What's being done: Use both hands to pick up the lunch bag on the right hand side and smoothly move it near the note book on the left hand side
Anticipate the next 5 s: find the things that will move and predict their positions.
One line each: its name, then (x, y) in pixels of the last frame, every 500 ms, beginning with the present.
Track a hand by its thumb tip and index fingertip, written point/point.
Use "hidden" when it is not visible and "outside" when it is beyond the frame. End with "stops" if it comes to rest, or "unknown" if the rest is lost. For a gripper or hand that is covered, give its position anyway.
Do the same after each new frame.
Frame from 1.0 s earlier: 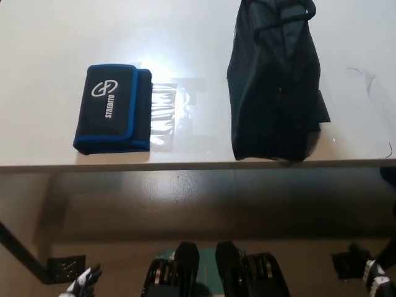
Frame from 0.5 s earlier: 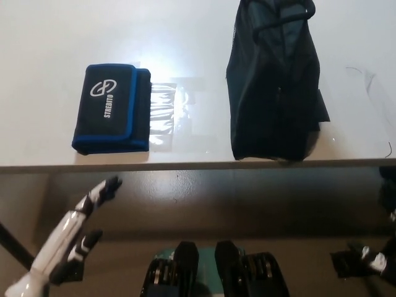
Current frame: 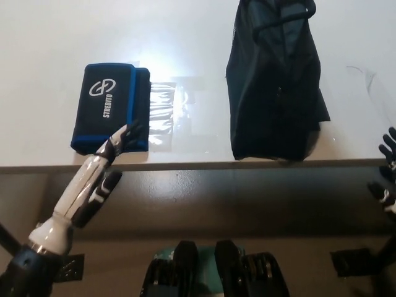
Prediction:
black lunch bag: (275, 77) (275, 77) (275, 77) (275, 77) (273, 76) (264, 72) (245, 68) (221, 69) (193, 72) (178, 74) (174, 75)
left robot hand: (119, 173)/(137, 122) (172, 90)/(178, 62) (196, 42)/(205, 31) (223, 14)/(234, 15) (238, 12)/(250, 18) (234, 22)/(245, 26) (216, 24)/(228, 28) (187, 23)/(200, 28) (153, 22)/(171, 24) (125, 22)/(147, 21) (112, 23)/(137, 20)
right robot hand: (370, 184)/(392, 128) (373, 114)/(382, 69) (356, 55)/(354, 23) (347, 27)/(341, 3) (313, 33)/(323, 5) (276, 48)/(295, 21) (245, 42)/(267, 17) (223, 45)/(241, 17) (197, 48)/(213, 20) (177, 51)/(193, 20) (171, 55)/(190, 21)

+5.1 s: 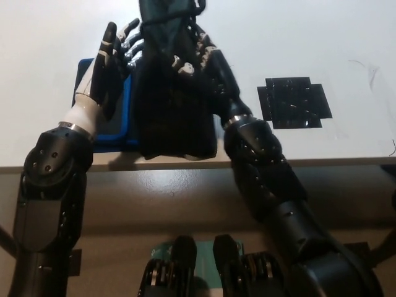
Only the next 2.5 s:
left robot hand: (112, 23)/(137, 20) (87, 41)/(111, 37) (71, 64)/(98, 53) (44, 177)/(71, 158) (42, 208)/(70, 188) (47, 203)/(75, 183)
right robot hand: (172, 56)/(191, 21) (276, 41)/(308, 5) (343, 72)/(366, 25) (348, 190)/(370, 138) (335, 209)/(357, 163) (328, 203)/(350, 156)

